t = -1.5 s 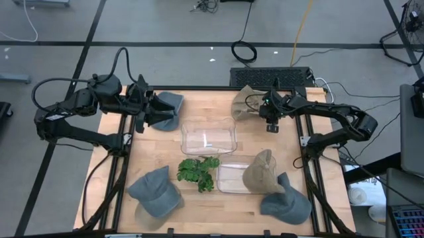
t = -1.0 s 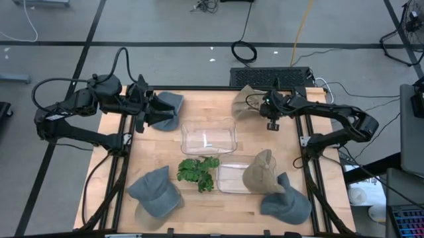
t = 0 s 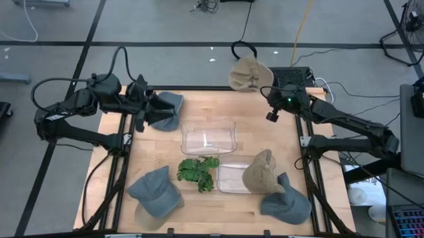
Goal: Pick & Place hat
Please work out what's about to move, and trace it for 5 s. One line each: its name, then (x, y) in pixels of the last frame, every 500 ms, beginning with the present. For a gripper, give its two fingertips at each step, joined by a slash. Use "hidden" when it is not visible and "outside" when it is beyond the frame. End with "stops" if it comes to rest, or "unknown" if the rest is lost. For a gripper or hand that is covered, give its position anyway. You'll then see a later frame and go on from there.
tan baseball cap: (251, 74) (235, 58) (218, 41) (203, 31) (193, 52) (195, 72) (198, 85) (201, 87) (205, 89) (199, 94) (190, 100)
robot's left gripper: (175, 106)/(174, 114) (175, 100)/(174, 107) (173, 87)/(172, 93) (172, 78)/(171, 85) (171, 75)/(170, 82) (182, 90)/(179, 100) (193, 94)/(188, 104) (190, 101)/(182, 110) (184, 107)/(183, 107) (178, 107)/(178, 108) (162, 115)/(162, 115)
robot's right gripper: (266, 95)/(266, 95) (252, 75)/(252, 75) (231, 61)/(231, 61) (218, 62)/(218, 62) (211, 83)/(211, 83) (212, 103)/(212, 103) (215, 111)/(215, 111) (214, 111)/(214, 111) (214, 111)/(214, 110) (220, 113)/(217, 104) (237, 114)/(234, 103)

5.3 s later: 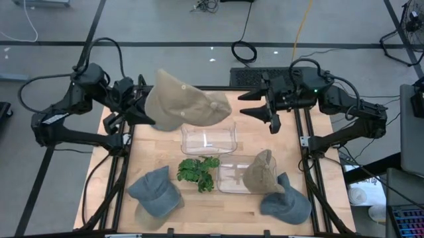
tan baseball cap: (185, 104) (186, 105) (193, 108) (204, 108) (206, 107) (206, 108) (236, 124) (240, 132) (244, 159) (242, 156) (242, 160)
robot's left gripper: (155, 122)/(155, 122) (153, 126)/(153, 127) (166, 124)/(166, 124) (175, 126)/(175, 126) (179, 125)/(179, 126) (179, 124)/(179, 125) (178, 114)/(176, 119) (173, 101)/(172, 108) stops
robot's right gripper: (239, 111)/(238, 99) (239, 113)/(237, 101) (232, 121)/(230, 109) (234, 119)/(233, 107) (232, 121)/(229, 106) (230, 117)/(230, 115) (236, 117)/(236, 117) (243, 133)/(243, 132) (235, 144)/(235, 143) (239, 151)/(239, 151) (238, 156)/(238, 155)

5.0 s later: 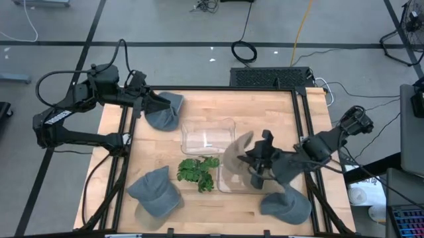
tan baseball cap: (242, 160) (242, 163) (244, 167) (247, 169) (250, 171) (255, 172) (260, 172) stops
robot's left gripper: (170, 103)/(170, 106) (170, 103)/(170, 107) (170, 103)/(170, 107) (170, 104)/(170, 108) (170, 107)/(169, 111) (170, 108)/(169, 112) (169, 117)/(167, 121) (167, 121)/(165, 125) (167, 121)/(165, 126) (169, 132)/(166, 138) (169, 165)/(164, 169)
robot's right gripper: (238, 156)/(238, 155) (239, 160)/(239, 159) (244, 165)/(244, 165) (237, 163)/(238, 163) (247, 163)/(247, 162) (250, 167)/(251, 167) (249, 170)/(254, 166) (248, 161)/(256, 153) (238, 126)/(246, 115) (221, 115)/(229, 103) (218, 129)/(222, 115)

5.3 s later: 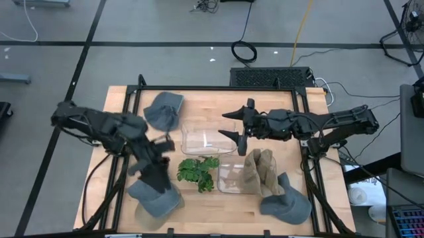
robot's left gripper: (170, 191)/(164, 194) (167, 211)/(169, 218) outside outside (143, 233)/outside (139, 226)/outside (141, 230)/outside (137, 220)/(136, 233) (143, 222)/(142, 234) (142, 222)/(142, 231) (138, 223)/(138, 231)
robot's right gripper: (218, 130)/(222, 116) (220, 139)/(222, 125) (221, 141)/(222, 127) stops

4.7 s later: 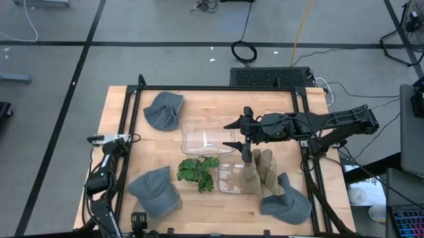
blue baseball cap: (154, 191) (154, 191) (157, 177) (150, 165) stops
tan baseball cap: (157, 205) (157, 205) (159, 191) (154, 180) stops
robot's left gripper: (142, 222)/(141, 230) (139, 223)/(139, 231) (148, 205)/(148, 211) (150, 203)/(150, 203) (150, 209)/(150, 209) (140, 210)/(140, 213) (132, 202)/(135, 215) (128, 208)/(135, 221) (140, 190)/(150, 199) (147, 181)/(157, 189) (158, 181)/(167, 190)
robot's right gripper: (222, 142)/(224, 128) (222, 143)/(224, 129) (221, 149)/(221, 135) (218, 158)/(217, 143) stops

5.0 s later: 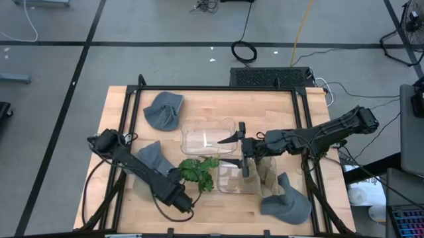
blue baseball cap: (150, 165) (147, 163) (144, 162) (147, 164) (160, 165) (167, 158) (171, 150) (174, 131) (178, 103) (180, 90) (187, 95)
tan baseball cap: (153, 178) (150, 176) (147, 174) (149, 177) (163, 181) (170, 182) stops
robot's left gripper: (158, 181)/(167, 190) (152, 171)/(160, 180) (147, 164)/(155, 172) (154, 170)/(154, 170) (157, 167)/(157, 168) (157, 156)/(157, 156) (148, 152)/(148, 152) (152, 128)/(152, 128) (157, 102)/(157, 102) (159, 92)/(159, 93) (166, 99)/(166, 99)
robot's right gripper: (218, 158)/(218, 143) (218, 159)/(218, 144) (219, 159)/(218, 144) (219, 159)/(218, 144) (219, 159)/(218, 144) (219, 159)/(218, 144) (217, 155)/(217, 139) (223, 125)/(224, 117) (230, 106)/(228, 102) (235, 89)/(232, 90) (239, 83)/(234, 87)

